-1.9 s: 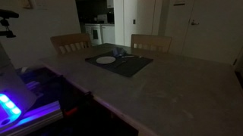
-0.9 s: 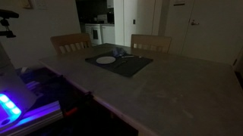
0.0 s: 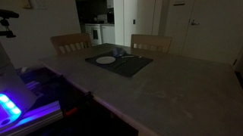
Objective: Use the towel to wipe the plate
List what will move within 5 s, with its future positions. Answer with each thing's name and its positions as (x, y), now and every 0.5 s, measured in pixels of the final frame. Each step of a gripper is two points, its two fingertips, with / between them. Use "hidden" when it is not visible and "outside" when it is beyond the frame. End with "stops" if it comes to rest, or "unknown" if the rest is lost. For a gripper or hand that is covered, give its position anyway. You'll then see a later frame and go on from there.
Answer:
gripper: outside outside outside (121, 10)/(108, 8) (122, 18)/(109, 15) (121, 19)/(108, 16) (124, 28)/(112, 28) (122, 34)/(111, 34) (120, 37)/(110, 37) (120, 43)/(109, 43) (119, 47)/(109, 46)

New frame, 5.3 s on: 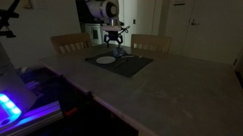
blue towel: (119, 52) (119, 52) (119, 52) (118, 50) (116, 45) (107, 44) (97, 44) (88, 44) (89, 54) (96, 55) (98, 54)
gripper: (118, 48)/(108, 47) (119, 50)/(109, 49) (117, 51)/(112, 51) (116, 50)/(115, 50) (114, 43)/(113, 43) (106, 38)/(105, 37) (95, 37)/(94, 37) (88, 41)/(87, 41) (89, 51)/(88, 51) (96, 53)/(95, 52) (96, 51)/(95, 50)

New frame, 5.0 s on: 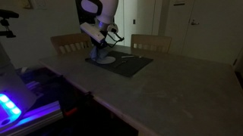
blue towel: (98, 54) (93, 58) (97, 60) (102, 62) (112, 56) (111, 51) (100, 55) (101, 57) (104, 59) (101, 55) (93, 61)
gripper: (96, 51)/(95, 50) (91, 57)/(90, 56) (96, 58)/(95, 58) (104, 63)/(103, 62) (114, 56)/(113, 56) (110, 49)/(109, 48) (99, 54)/(98, 53) (100, 60)/(99, 59) (107, 59)/(107, 59) (100, 54)/(99, 53) (95, 61)/(94, 61)

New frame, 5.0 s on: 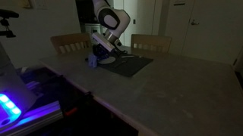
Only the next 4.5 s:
blue towel: (93, 61) (99, 59) (104, 57) (104, 56) (102, 56) (109, 53) (114, 49) (116, 50) (115, 48) (113, 50)
gripper: (95, 61)/(94, 61) (102, 63)/(101, 62) (108, 57)/(107, 56) (103, 53)/(102, 53) (103, 58)/(102, 57) (110, 53)/(109, 52) (114, 48)/(113, 47) (115, 51)/(114, 51) (114, 46)/(113, 45) (112, 50)/(111, 50)

